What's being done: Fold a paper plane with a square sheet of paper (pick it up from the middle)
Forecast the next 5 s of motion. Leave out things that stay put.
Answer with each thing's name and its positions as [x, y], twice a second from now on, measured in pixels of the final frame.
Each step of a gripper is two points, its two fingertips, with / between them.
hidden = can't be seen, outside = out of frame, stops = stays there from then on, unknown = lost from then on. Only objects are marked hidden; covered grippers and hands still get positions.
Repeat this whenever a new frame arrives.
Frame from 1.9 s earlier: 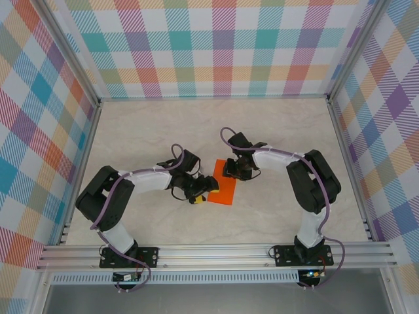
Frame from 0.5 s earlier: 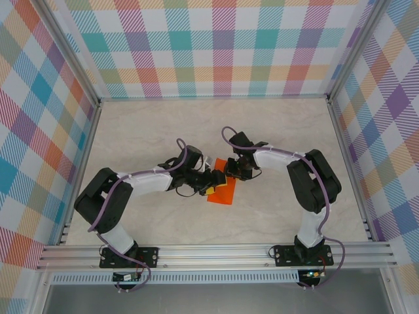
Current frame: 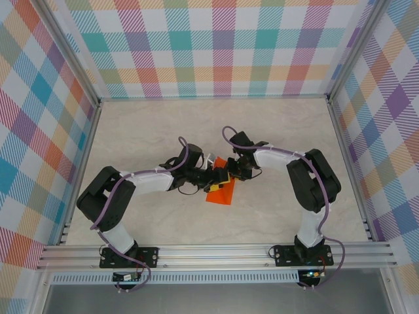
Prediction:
robot's right gripper: [226, 176]/[232, 178] [228, 167]/[234, 170] [231, 187]/[236, 190] [230, 185]/[231, 186] stops

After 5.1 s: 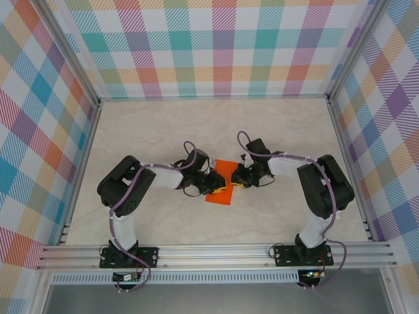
robot's left gripper: [224, 189]/[226, 188] [224, 189]/[225, 188] [224, 189]/[225, 189] [222, 188]/[223, 187] [217, 185]/[218, 185] [208, 175]/[208, 174] [218, 177]/[219, 177] [218, 183]/[218, 183] stops
robot's right gripper: [232, 182]/[234, 184] [230, 183]/[230, 183] [230, 186]/[230, 186] [230, 187]/[230, 187] [231, 187]/[231, 187] [231, 187]/[231, 187] [231, 187]/[231, 187] [230, 186]/[230, 186] [223, 189]/[223, 189] [221, 198]/[222, 198] [223, 198]/[223, 198]

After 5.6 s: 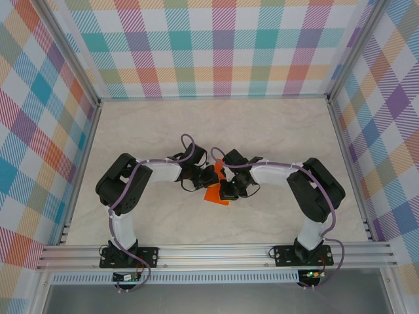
robot's left gripper: [218, 184]/[218, 184] [218, 184]/[218, 184] [218, 184]/[218, 184] [218, 184]/[218, 184] [218, 184]/[218, 184] [218, 184]/[218, 184] [218, 184]/[218, 184] [218, 184]/[218, 184] [221, 184]/[221, 183] [221, 188]/[221, 188] [208, 176]/[209, 175]
robot's right gripper: [222, 199]/[222, 199] [221, 195]/[221, 195] [220, 194]/[220, 194] [225, 201]/[225, 201] [230, 204]/[230, 204] [220, 192]/[220, 192] [230, 205]/[230, 205] [225, 196]/[225, 196] stops

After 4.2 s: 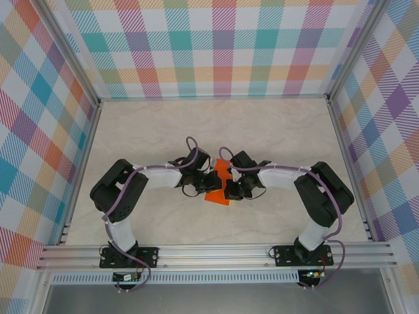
orange sheet of paper: [221, 182] [221, 181] [221, 181] [221, 181] [221, 181] [221, 180] [221, 180] [219, 172] [216, 162] [206, 155] [182, 160]
robot's left gripper: [221, 188]/[222, 188] [218, 185]/[219, 185] [206, 173]/[209, 171] [195, 173]/[209, 164] [200, 177]/[213, 166] [211, 181]/[219, 175] [214, 185]/[220, 181] [218, 185]/[223, 183] [220, 183]/[220, 183] [205, 152]/[205, 152] [175, 158]/[175, 158]
robot's right gripper: [226, 198]/[226, 198] [227, 198]/[227, 198] [225, 196]/[226, 196] [226, 176]/[236, 179] [221, 180]/[226, 181] [227, 180]/[227, 181] [229, 181]/[230, 181] [229, 179]/[232, 180] [230, 168]/[242, 173] [245, 160]/[265, 167] [251, 163]/[273, 170]

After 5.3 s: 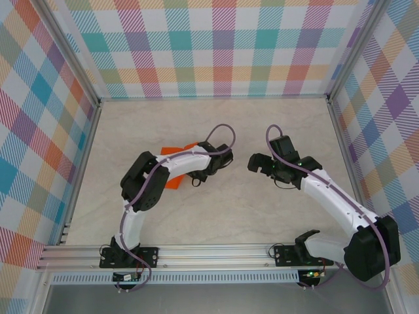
orange sheet of paper: [180, 166] [188, 170] [192, 172] [197, 174] [202, 175] [203, 174] [206, 173] [214, 173] stops
robot's left gripper: [187, 170]/[187, 170] [203, 177]/[206, 179] [213, 181]/[222, 183] [218, 183]/[220, 183] [218, 183]/[218, 183] [194, 175]/[207, 171] [178, 180]/[199, 172] [200, 176]/[217, 168] [195, 169]/[211, 159] [187, 170]/[202, 158] [190, 169]/[204, 158]
robot's right gripper: [253, 164]/[275, 171] [255, 164]/[277, 172] [254, 165]/[275, 173] [240, 171]/[242, 172] [225, 172]/[226, 172] [226, 174]/[226, 174] [226, 174]/[226, 174] [225, 173]/[225, 173] [221, 176]/[230, 185] [209, 183]/[216, 189] [217, 188]/[217, 188]

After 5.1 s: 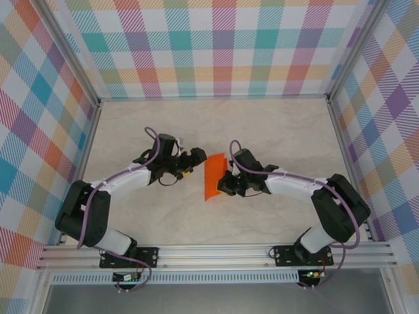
robot's left gripper: [193, 169]/[206, 158] [207, 177]/[216, 171] [209, 182]/[217, 177] [210, 183]/[217, 178] [208, 176]/[214, 172] [210, 178]/[214, 176] [210, 180]/[213, 178] [209, 181]/[213, 179] [210, 181]/[213, 179] [210, 181]/[213, 179] [211, 171]/[214, 169]
robot's right gripper: [218, 189]/[218, 189] [222, 189]/[224, 190] [226, 193]/[228, 194] [228, 194]/[228, 194] [222, 186]/[222, 186] [223, 188]/[224, 188] [222, 188]/[222, 188] [223, 189]/[231, 194] [221, 191]/[227, 195] [224, 191]/[224, 191] [217, 186]/[217, 186]

